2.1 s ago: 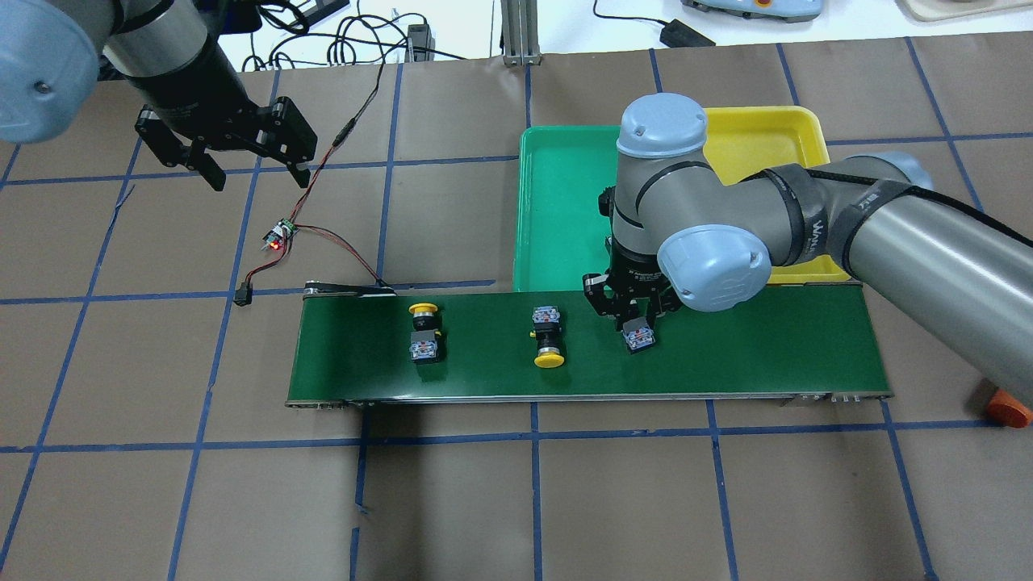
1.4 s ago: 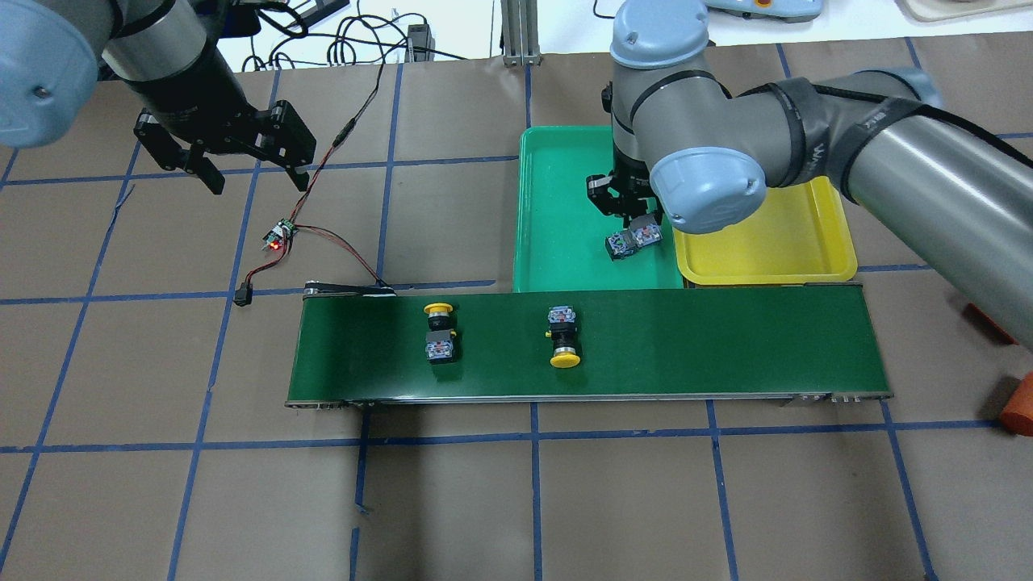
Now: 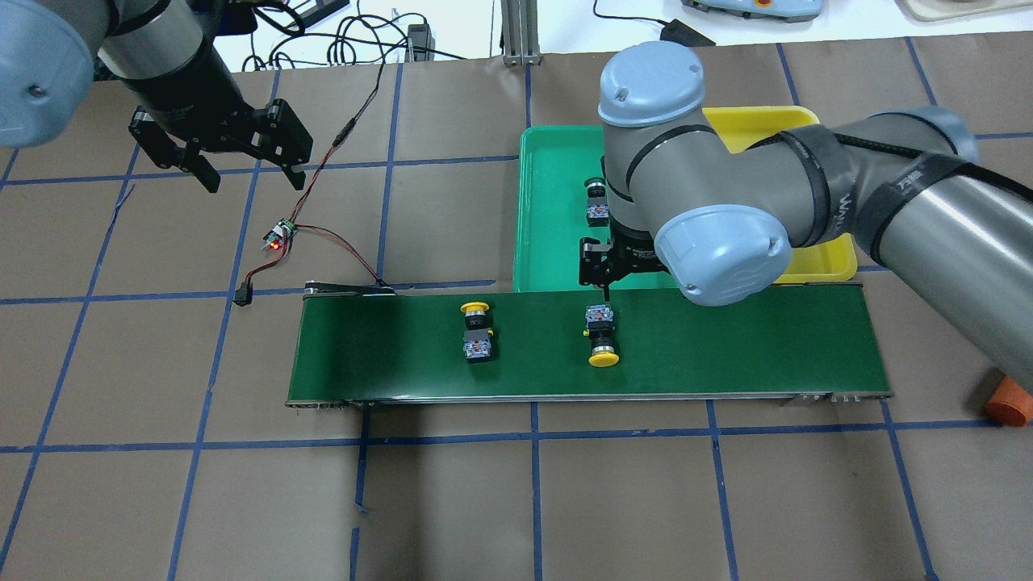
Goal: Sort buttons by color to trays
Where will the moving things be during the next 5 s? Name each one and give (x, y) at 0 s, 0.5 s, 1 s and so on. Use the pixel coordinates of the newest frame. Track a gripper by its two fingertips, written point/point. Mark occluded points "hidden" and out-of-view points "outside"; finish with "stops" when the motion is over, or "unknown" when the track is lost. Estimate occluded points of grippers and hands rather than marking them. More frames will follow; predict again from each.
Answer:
yellow-capped push button: (602, 336) (614, 336) (629, 336) (644, 325) (681, 304) (727, 278) (764, 256) (767, 260) (767, 260) hidden hidden
yellow-capped push button: (478, 331) (488, 331) (502, 331) (516, 331) (527, 331) (538, 330) (551, 329) (566, 329) (579, 329) (594, 329) (607, 330)
robot's right gripper: (612, 294)/(683, 292) (588, 318)/(654, 318) (606, 318)/(661, 320) (629, 314)/(657, 316) (669, 286)/(698, 289) (724, 252)/(753, 254) (760, 231)/(796, 233) (760, 235)/(835, 237) (695, 271)/(773, 274) (619, 294)/(691, 304) (606, 317)/(674, 327)

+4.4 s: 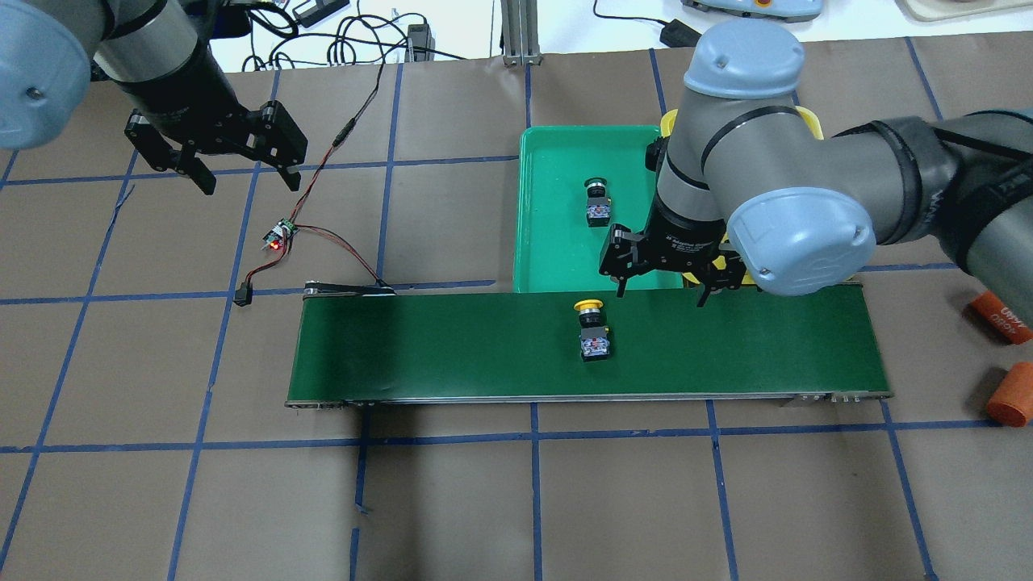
yellow-capped push button: (592, 329) (606, 330) (619, 330) (632, 331) (644, 298) (704, 228) stops
robot's right gripper: (625, 291)/(698, 300) (607, 315)/(676, 325) (604, 325)/(668, 334) (618, 335)/(651, 339) (626, 302)/(654, 306) (688, 231)/(717, 232) (744, 205)/(774, 204) (732, 193)/(796, 188) (755, 181)/(832, 176) (750, 230)/(838, 234) (717, 256)/(809, 256)

